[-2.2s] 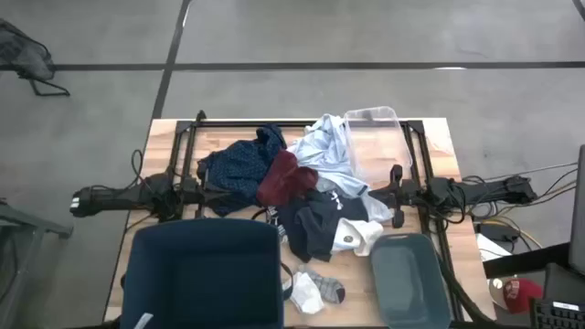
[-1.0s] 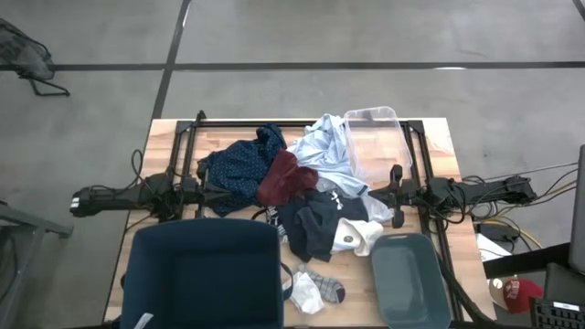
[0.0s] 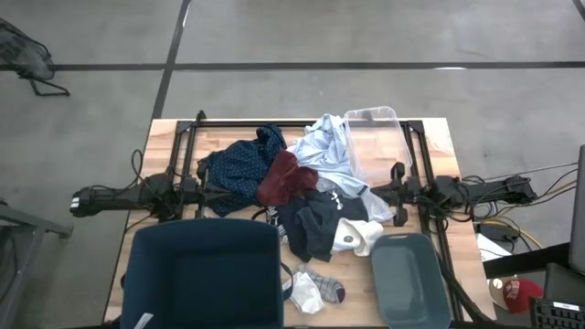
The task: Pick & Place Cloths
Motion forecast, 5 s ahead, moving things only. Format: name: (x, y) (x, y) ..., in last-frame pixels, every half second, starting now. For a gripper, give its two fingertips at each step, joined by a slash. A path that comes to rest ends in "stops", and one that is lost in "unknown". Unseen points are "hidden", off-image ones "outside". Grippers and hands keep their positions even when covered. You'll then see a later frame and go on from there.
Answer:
robot's right gripper: (369, 190)/(369, 190) (378, 180)/(378, 180) (367, 189)/(367, 188) (358, 201)/(357, 193) (351, 224)/(353, 210) (343, 237)/(347, 221) (347, 238)/(351, 222) (352, 225)/(354, 218) (354, 226)/(357, 216) (355, 230)/(357, 221) (358, 222)/(358, 221)

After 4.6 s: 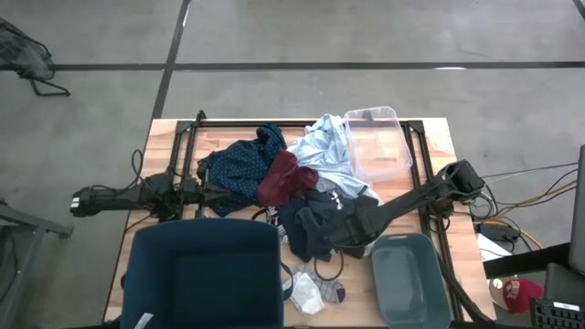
white sock with dark logo: (356, 237) (356, 236) (354, 226) (355, 197) (366, 174) (377, 152) (382, 140) (380, 143) (377, 147) (376, 150) (373, 155)
robot's right gripper: (356, 229)/(358, 221) (358, 221)/(358, 220) (357, 207)/(357, 207) (360, 173)/(360, 173) (382, 129)/(382, 129) (390, 116)/(390, 116) (386, 123)/(386, 123) (384, 130)/(384, 130) (383, 133)/(383, 133) (381, 138)/(382, 137) (374, 147)/(382, 139)

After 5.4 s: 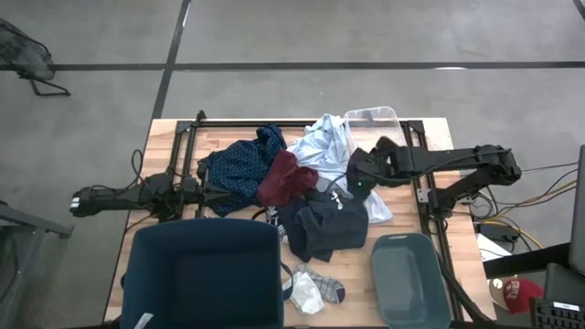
white sock: (303, 292) (303, 292) (303, 292) (303, 292) (303, 292) (303, 292) (303, 292) (303, 292) (303, 287) (304, 276) (315, 244)
robot's right gripper: (357, 171)/(364, 161) (338, 214)/(341, 201) (326, 253)/(326, 237) (310, 277)/(308, 263) (306, 288)/(304, 276) (307, 286)/(305, 277) (308, 283)/(308, 278) (309, 279)/(309, 279) (305, 274)/(305, 273) (314, 260)/(314, 260) (334, 228)/(334, 228)

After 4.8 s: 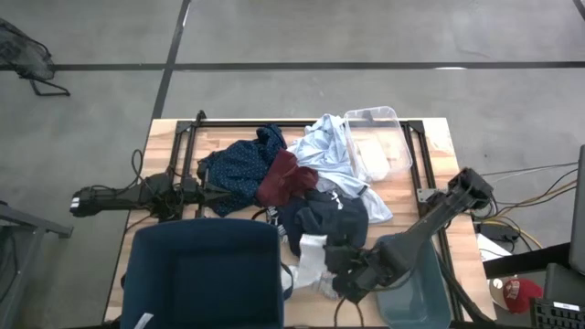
white sock: (307, 264) (332, 217) (363, 173) (372, 158) (381, 142) (376, 149) (371, 159) stops
robot's right gripper: (324, 245)/(324, 245) (347, 203)/(347, 203) (397, 133)/(397, 133) (415, 108)/(415, 108) (400, 114)/(400, 114) (384, 139)/(384, 139) (377, 145)/(378, 145) (368, 157)/(374, 149) (348, 198)/(352, 184) (331, 255)/(331, 237) (321, 289)/(318, 269)

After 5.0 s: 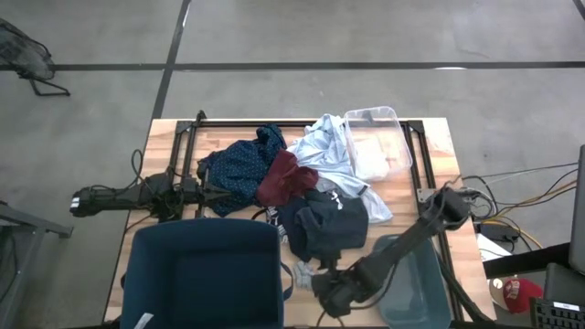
gray plaid sock: (319, 281) (319, 281) (319, 281) (317, 280) (316, 278) (323, 255) (329, 236) (341, 204) (368, 151) (378, 132) (378, 136)
robot's right gripper: (320, 289)/(318, 270) (318, 292)/(316, 277) (318, 288)/(317, 276) (318, 281)/(318, 278) (320, 274)/(320, 274) (330, 251)/(330, 251) (335, 237)/(335, 237) (346, 209)/(346, 208) (374, 154)/(375, 153) (394, 131)/(394, 131) (389, 134)/(390, 134)

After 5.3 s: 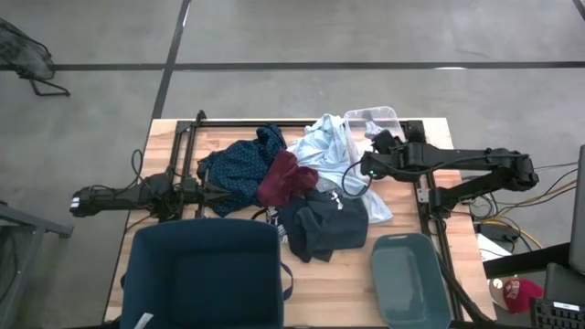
gray plaid sock: (378, 138) hidden hidden hidden (374, 154) stops
dark gray garment with white logo: (331, 223) (331, 223) (331, 223) (331, 223) (331, 223) (331, 223) (330, 224) (328, 225) (334, 231) (346, 240) (358, 249)
robot's right gripper: (385, 139)/(385, 139) (383, 140)/(387, 138) (369, 147)/(380, 139) (347, 170)/(355, 161) (329, 211)/(331, 201) (322, 229)/(324, 218) (320, 228)/(321, 225) (316, 229)/(316, 229) (324, 217)/(324, 217) (336, 209)/(336, 209) (364, 233)/(364, 233)

